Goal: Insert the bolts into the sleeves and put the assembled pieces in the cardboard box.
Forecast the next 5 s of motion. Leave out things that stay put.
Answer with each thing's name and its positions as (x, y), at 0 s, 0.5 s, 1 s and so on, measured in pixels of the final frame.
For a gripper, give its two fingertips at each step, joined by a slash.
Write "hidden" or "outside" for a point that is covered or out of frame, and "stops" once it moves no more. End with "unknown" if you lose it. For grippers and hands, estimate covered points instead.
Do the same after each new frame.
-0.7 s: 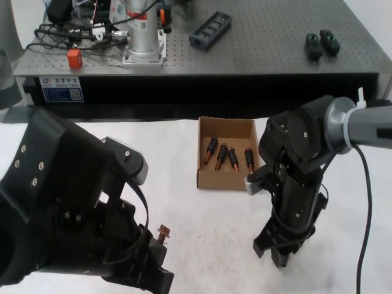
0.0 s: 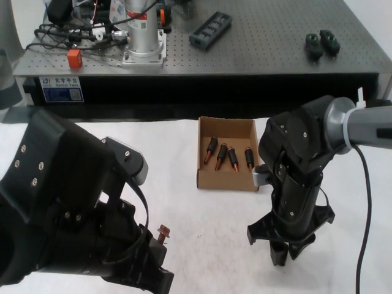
copper-colored bolt: (156, 255) (156, 255) (156, 255) (156, 255) (211, 195) (222, 184) (234, 173) (234, 172) (234, 172) (244, 163) (260, 138)
black cylindrical sleeve: (281, 256) (279, 250) (277, 244) (271, 228) (276, 211) (258, 219) (241, 227) (240, 227) (238, 221) (246, 186) (260, 133)
left gripper: (161, 250)/(154, 243) (161, 250)/(154, 243) (161, 250)/(154, 243) (161, 250)/(154, 243) (218, 192)/(214, 184) (229, 180)/(225, 172) (240, 168)/(237, 160) (240, 166)/(237, 159) (241, 167)/(238, 159) (242, 169)/(239, 160) (232, 171)/(228, 161)
right gripper: (275, 263)/(293, 257) (272, 259)/(290, 253) (269, 255)/(286, 249) (265, 238)/(276, 234) (271, 222)/(274, 216) (254, 234)/(256, 226) (236, 246)/(238, 237) (235, 246)/(237, 237) (233, 240)/(235, 230) (240, 203)/(242, 194) (254, 143)/(257, 134)

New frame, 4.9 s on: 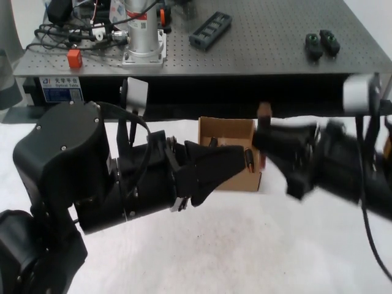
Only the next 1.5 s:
copper-colored bolt: (263, 136) (248, 147) (232, 158) (220, 167)
black cylindrical sleeve: (263, 130) (248, 142) (232, 154) (220, 163)
left gripper: (243, 162)/(239, 153) (187, 204)/(184, 194) (131, 245)/(128, 236) (86, 279)/(83, 269)

